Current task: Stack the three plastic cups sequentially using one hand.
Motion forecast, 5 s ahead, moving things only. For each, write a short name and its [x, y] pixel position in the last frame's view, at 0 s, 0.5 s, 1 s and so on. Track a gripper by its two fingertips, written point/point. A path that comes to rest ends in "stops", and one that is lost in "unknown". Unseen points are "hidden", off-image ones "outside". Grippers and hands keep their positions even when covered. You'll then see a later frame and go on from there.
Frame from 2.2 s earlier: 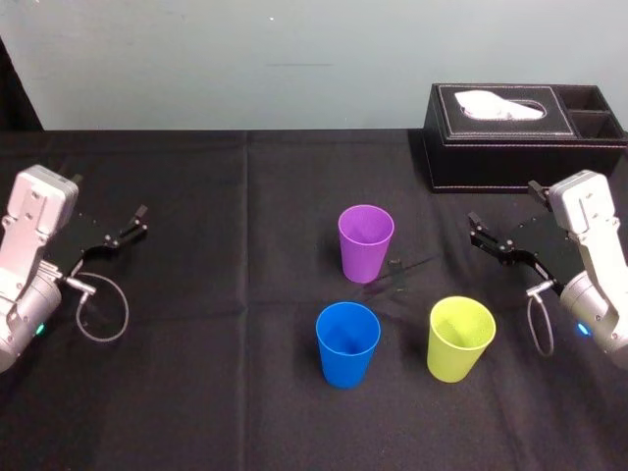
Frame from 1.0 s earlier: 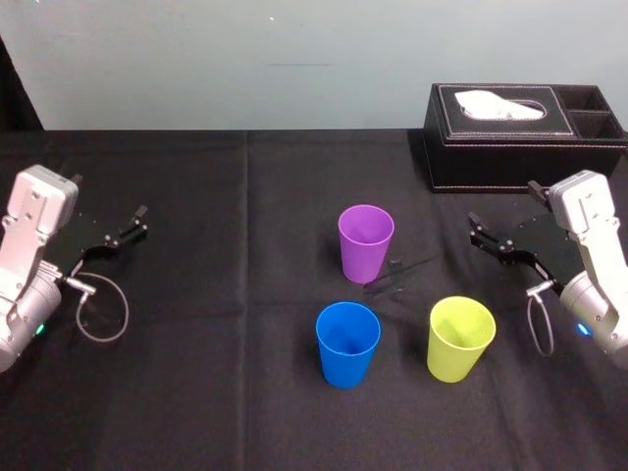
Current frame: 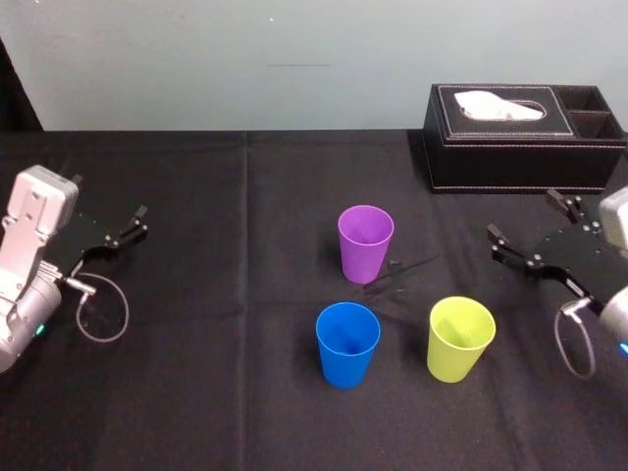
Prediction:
lime green plastic cup: [460, 338] [460, 338] [460, 338] [460, 337] [459, 337] [458, 336] [459, 335] [459, 333] [462, 325] [464, 284] [443, 235]
robot's right gripper: [489, 227]/[544, 196] [505, 277]/[553, 239] [497, 333]/[536, 287] [477, 363]/[512, 315] [453, 365]/[486, 317] [435, 354]/[469, 310] [438, 352]/[467, 313] [441, 348]/[466, 315] [442, 340]/[468, 307] [445, 300]/[475, 268] [419, 247]/[450, 215]

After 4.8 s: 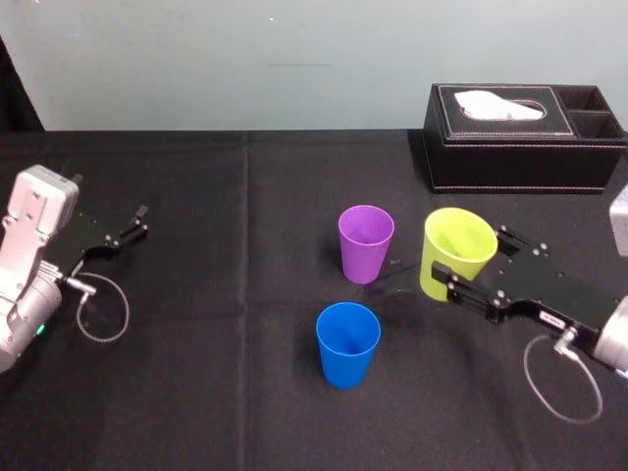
lime green plastic cup: [456, 252] [422, 209] [391, 196] [377, 192] [372, 201] [369, 216] [366, 233] stops
robot's right gripper: [432, 266]/[464, 234] [397, 222]/[429, 191] [366, 206]/[397, 177] [355, 202]/[386, 174] [351, 210]/[380, 182] [351, 218]/[380, 190] [349, 220]/[384, 187] [347, 223]/[386, 184] [371, 239]/[410, 196] [393, 302]/[425, 250] [384, 361]/[410, 304]

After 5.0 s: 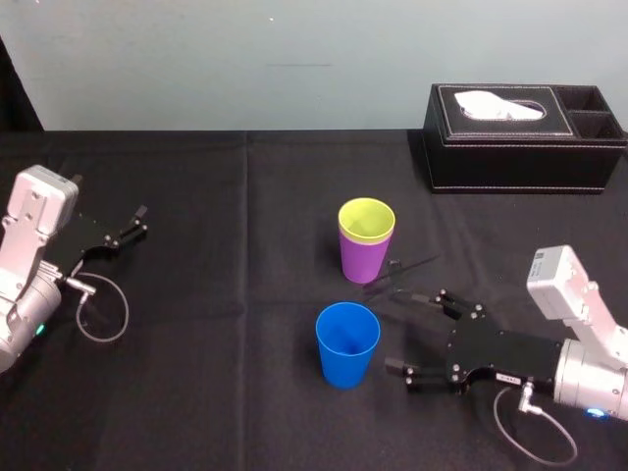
blue plastic cup: [347, 343] [347, 343] [347, 343] [347, 343] [346, 342] [346, 340] [349, 331] [373, 280] [394, 213] [390, 184] [383, 188]
robot's right gripper: [384, 361]/[410, 304] [359, 378]/[382, 319] [341, 378]/[363, 318] [330, 367]/[354, 311] [330, 363]/[352, 312] [332, 357]/[349, 317] [336, 347]/[355, 308] [359, 296]/[383, 259] [378, 227]/[407, 193] [375, 194]/[404, 163] [365, 188]/[393, 158]

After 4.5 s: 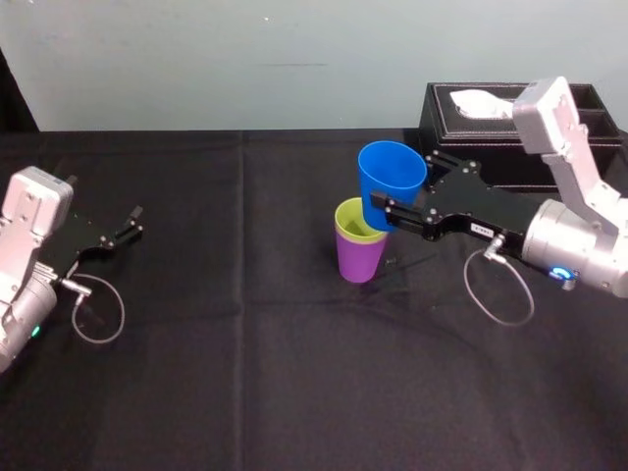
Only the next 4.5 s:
blue plastic cup: [390, 184] [383, 188] [377, 193] [371, 198] [371, 201] [369, 216] [367, 231] stops
robot's right gripper: [375, 194]/[404, 163] [365, 188]/[393, 158] [357, 195]/[384, 166] [354, 206]/[380, 177] [354, 209]/[380, 180] [350, 215]/[387, 174] [350, 215]/[386, 174] [379, 205]/[421, 166] [439, 203]/[485, 171] [468, 224]/[515, 199]

